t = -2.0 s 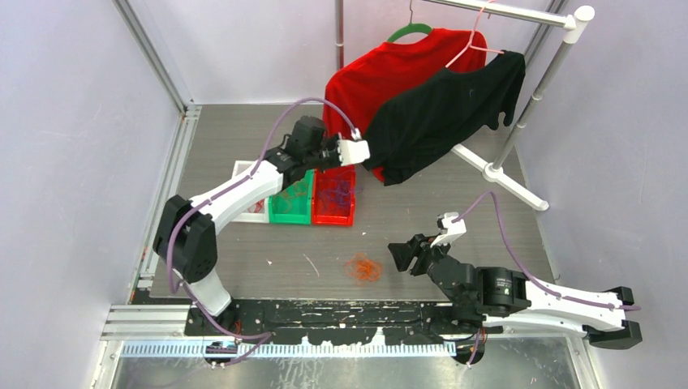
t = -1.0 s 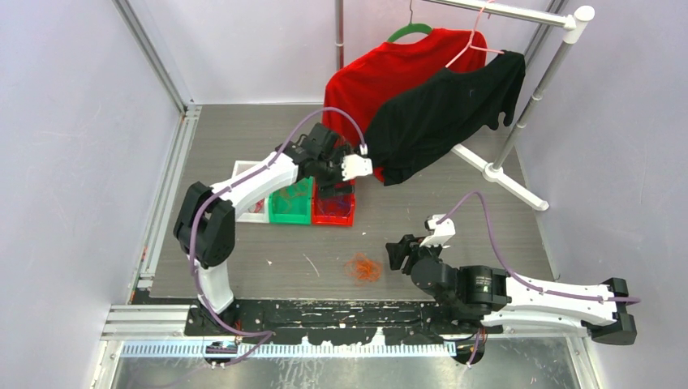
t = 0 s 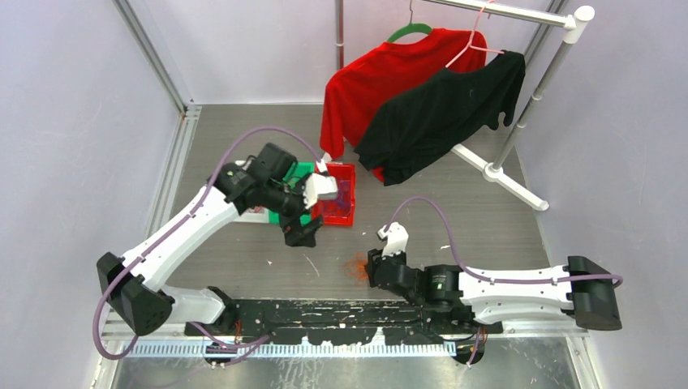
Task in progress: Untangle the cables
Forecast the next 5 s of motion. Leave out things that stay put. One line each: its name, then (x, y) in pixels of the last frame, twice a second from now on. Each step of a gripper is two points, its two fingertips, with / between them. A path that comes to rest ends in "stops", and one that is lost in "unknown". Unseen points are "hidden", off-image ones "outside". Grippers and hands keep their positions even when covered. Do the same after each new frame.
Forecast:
long orange cable: (364, 269) (364, 269) (364, 269) (363, 270) (345, 261) (326, 249) (320, 245) (314, 243) (315, 240) (320, 243) (321, 243)
small orange cable bundle: (367, 270) (367, 270) (367, 270) (367, 270) (349, 264) (332, 256) (327, 252) (322, 250) (321, 238) (336, 245) (333, 243)
robot's left gripper: (310, 215)/(316, 245) (337, 238)/(352, 257) (348, 252)/(360, 266) (357, 259)/(357, 260) (347, 235)/(347, 236) (327, 225)/(327, 226) (323, 221)/(323, 222) (316, 223)/(316, 224) (317, 229)/(316, 230) (318, 232)/(317, 234) (323, 229)/(323, 231)
robot's right gripper: (366, 266)/(380, 261) (379, 252)/(398, 249) (384, 252)/(400, 251) (385, 255)/(400, 254) (367, 253)/(385, 245) (334, 258)/(351, 241) (313, 252)/(329, 231) (318, 240)/(321, 237) (315, 232)/(332, 220) (321, 225)/(338, 212) (314, 227)/(332, 214)

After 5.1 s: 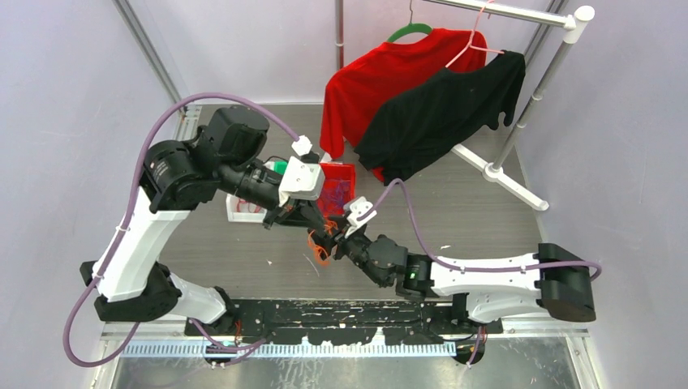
long orange cable: (320, 242) (334, 224) (329, 186) (326, 205) (317, 229) (291, 193) stops
small orange cable bundle: (325, 236) (342, 234) (370, 242) (345, 271) (342, 278) stops
robot's left gripper: (326, 227)/(325, 228) (323, 205)/(323, 207) (308, 170)/(308, 172) (310, 190)/(310, 192) (306, 203)/(306, 205) (291, 175)/(291, 176) (294, 167)/(294, 167) (294, 171)/(297, 179) (293, 155)/(304, 184) (288, 192)/(297, 221) (291, 218)/(300, 244)
robot's right gripper: (310, 228)/(327, 215) (333, 239)/(342, 233) (356, 254)/(361, 252) (342, 262)/(355, 253) (339, 265)/(352, 253) (329, 238)/(346, 227) (358, 233)/(374, 227) (352, 246)/(369, 239) (343, 277)/(356, 268) (338, 265)/(338, 265) (328, 262)/(344, 250)

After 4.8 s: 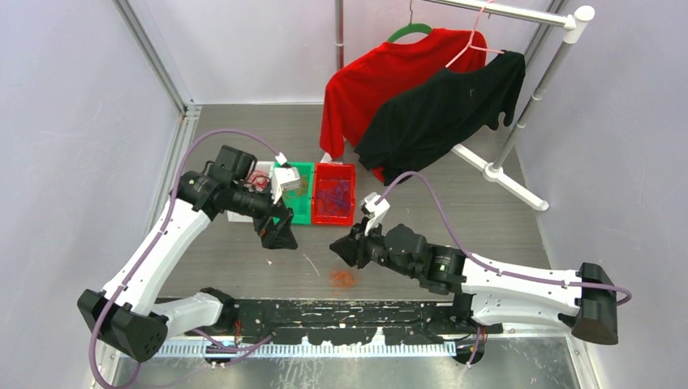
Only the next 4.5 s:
small orange cable bundle: (342, 278) (342, 278) (321, 243) (300, 204) (297, 198) (295, 193) (296, 188) (298, 181) stops
red cable: (252, 191) (252, 191) (252, 191) (252, 191) (252, 191) (252, 191) (257, 179) (265, 162) stops
white bin: (251, 191) (251, 191) (251, 191) (251, 191) (251, 191) (251, 191) (257, 179) (265, 162) stops
green bin: (291, 193) (291, 193) (291, 193) (291, 193) (291, 193) (291, 193) (294, 188) (297, 181) stops
robot's left gripper: (290, 219)/(298, 246) (288, 205)/(300, 231) (283, 201)/(297, 228) (248, 165)/(274, 179) (235, 153)/(263, 160) (229, 167)/(257, 173) (237, 191)/(264, 195) (236, 191)/(262, 195) (232, 191)/(259, 193) (233, 187)/(261, 188)
robot's right gripper: (330, 246)/(335, 243) (342, 285)/(357, 274) (334, 269)/(334, 269) (308, 193)/(309, 193) (293, 187)/(310, 178) (336, 182)/(368, 174) (466, 188)/(496, 205) (464, 194)/(491, 210) (450, 187)/(478, 198) (449, 185)/(477, 195)

